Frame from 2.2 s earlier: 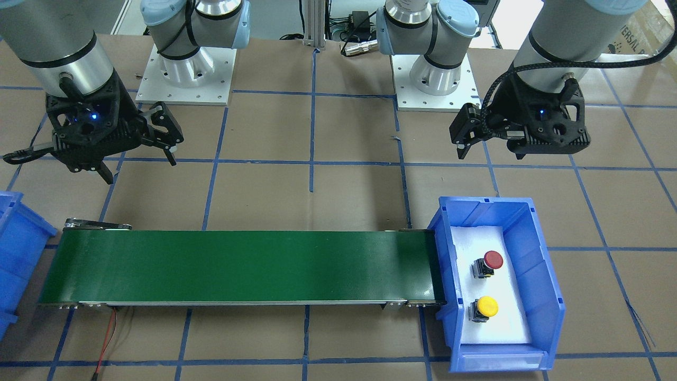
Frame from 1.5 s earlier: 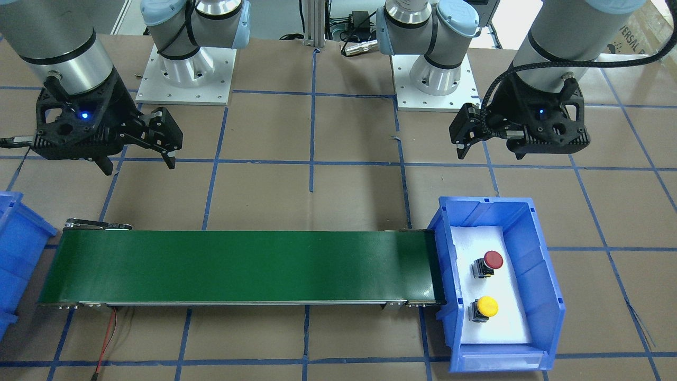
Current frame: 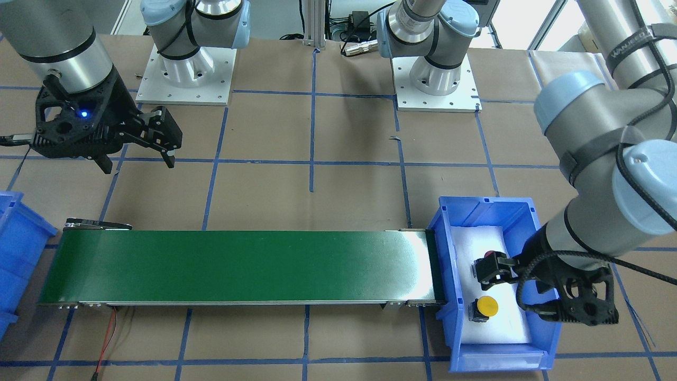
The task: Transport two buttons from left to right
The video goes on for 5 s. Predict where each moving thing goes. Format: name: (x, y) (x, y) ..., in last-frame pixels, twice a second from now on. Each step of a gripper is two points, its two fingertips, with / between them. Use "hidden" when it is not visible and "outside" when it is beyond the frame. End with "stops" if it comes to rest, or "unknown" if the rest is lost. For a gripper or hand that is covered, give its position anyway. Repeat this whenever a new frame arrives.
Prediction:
yellow push button: (484, 309) (484, 309) (484, 309) (484, 309) (484, 309) (494, 303) (504, 296) (494, 272) hidden hidden (389, 260)
robot's left gripper: (534, 286)/(483, 284) (534, 318)/(489, 322) (519, 319)/(475, 321) (512, 313)/(472, 314) (503, 307)/(471, 308) (493, 303)/(476, 303) (508, 294)/(492, 295) (505, 270)/(487, 267) (439, 257)/(423, 249) (414, 267)/(402, 255) (405, 266)/(397, 252)

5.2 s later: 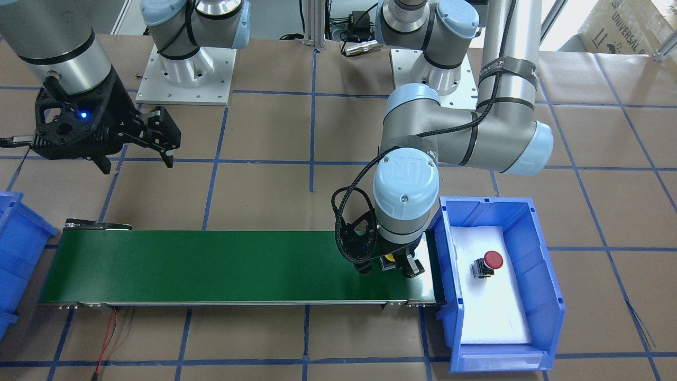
yellow push button: (389, 260) (382, 258) (376, 256) (370, 255) (364, 254) (358, 254) (351, 254) (346, 254) (340, 254) (333, 254) (327, 254)
red push button: (488, 264) (488, 264) (488, 264) (488, 264) (488, 264) (489, 264) (491, 264) (500, 263) (459, 260) (408, 256) (392, 257)
robot's left gripper: (399, 263)/(391, 249) (406, 274)/(386, 240) (463, 272)/(430, 241) (525, 267)/(481, 253) (515, 266)/(476, 263) (512, 265)/(477, 265) (496, 264)/(478, 264) (505, 264)/(488, 264) (462, 253)/(442, 248) (405, 253)/(389, 241) (397, 264)/(386, 249)

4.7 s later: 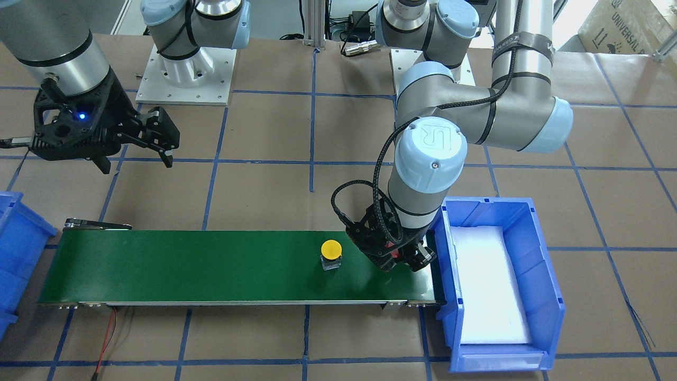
yellow push button: (331, 254) (325, 254) (319, 254) (314, 254) (308, 255) (302, 255) (296, 255) (291, 254) (284, 254) (278, 254) (272, 254)
red push button: (390, 255) (393, 258) (393, 258) (391, 256) (384, 254) (378, 254) (373, 254) (367, 254) (361, 254) (355, 254) (349, 254)
robot's left gripper: (399, 260)/(385, 246) (399, 265)/(389, 250) (403, 267)/(394, 250) (414, 278)/(391, 240) (453, 266)/(414, 232) (526, 200)/(472, 186) (518, 151)/(467, 145) (505, 153)/(455, 149) stops
robot's right gripper: (169, 164)/(112, 170) (168, 163)/(112, 169) (168, 163)/(111, 169) (168, 163)/(111, 168) (169, 162)/(112, 168) (169, 162)/(112, 169) (167, 163)/(110, 169) (167, 162)/(111, 169) (168, 163)/(112, 169) (160, 162)/(104, 171) (131, 161)/(73, 178)

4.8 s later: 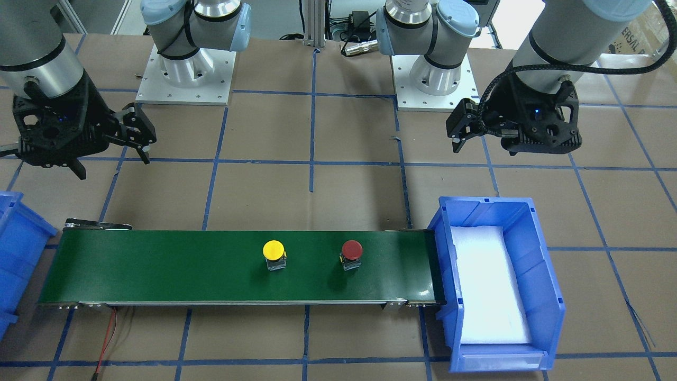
yellow push button: (274, 254) (268, 254) (261, 254) (255, 254) (250, 254) (244, 254) (237, 254) (230, 254) (224, 254) (217, 254) (212, 254)
red push button: (351, 254) (345, 254) (339, 254) (332, 254) (327, 254) (321, 254) (315, 254) (309, 254) (302, 254) (296, 254) (290, 254)
robot's right gripper: (146, 161)/(87, 175) (113, 162)/(57, 189) (104, 190)/(63, 230) (99, 221)/(76, 266) (104, 221)/(90, 264) (105, 220)/(91, 264) (105, 220)/(91, 264) (105, 221)/(90, 265) (103, 221)/(88, 265) stops

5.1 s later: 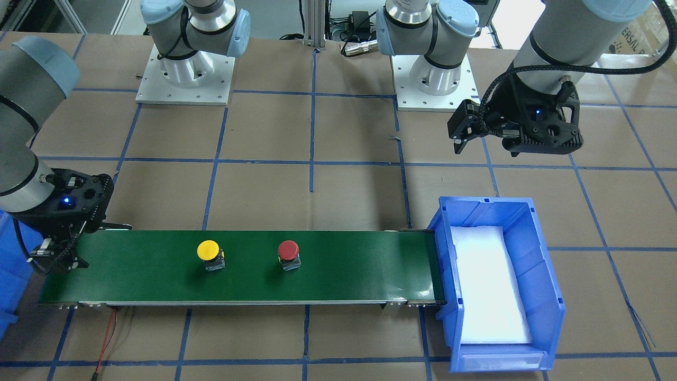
yellow push button: (210, 254) (203, 254) (196, 254) (190, 254) (183, 254) (176, 254) (169, 254) (163, 254) (156, 254) (150, 254) (143, 254)
red push button: (289, 254) (282, 254) (276, 254) (269, 254) (262, 254) (255, 254) (249, 254) (243, 254) (237, 254) (230, 254) (223, 254)
robot's right gripper: (101, 220)/(84, 264) (101, 219)/(84, 264) (101, 218)/(83, 262) (101, 219)/(83, 263) (102, 219)/(84, 263) (103, 219)/(86, 263) (104, 219)/(88, 263) (106, 219)/(90, 263) (109, 222)/(94, 266) stops

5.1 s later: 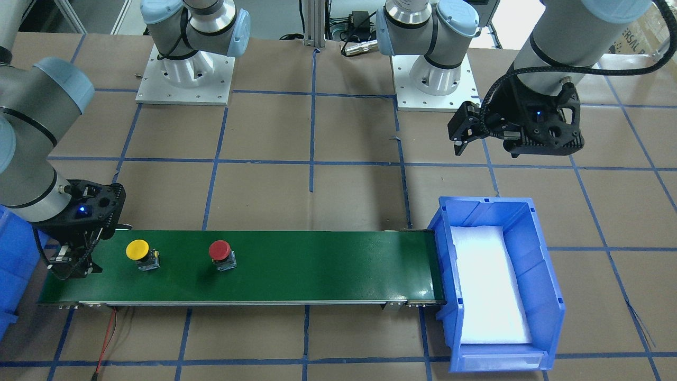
yellow push button: (142, 254) (135, 254) (129, 254) (122, 254) (116, 255) (111, 255) hidden hidden hidden hidden hidden
red push button: (222, 254) (216, 254) (209, 254) (202, 254) (195, 254) (188, 254) (180, 254) (173, 254) (165, 254) (158, 254) (151, 254)
robot's right gripper: (112, 227)/(98, 269) (115, 228)/(100, 270) (119, 230)/(105, 272) (122, 231)/(108, 273) (120, 238)/(109, 270) (109, 248)/(103, 265) (43, 246)/(31, 263) outside outside outside outside

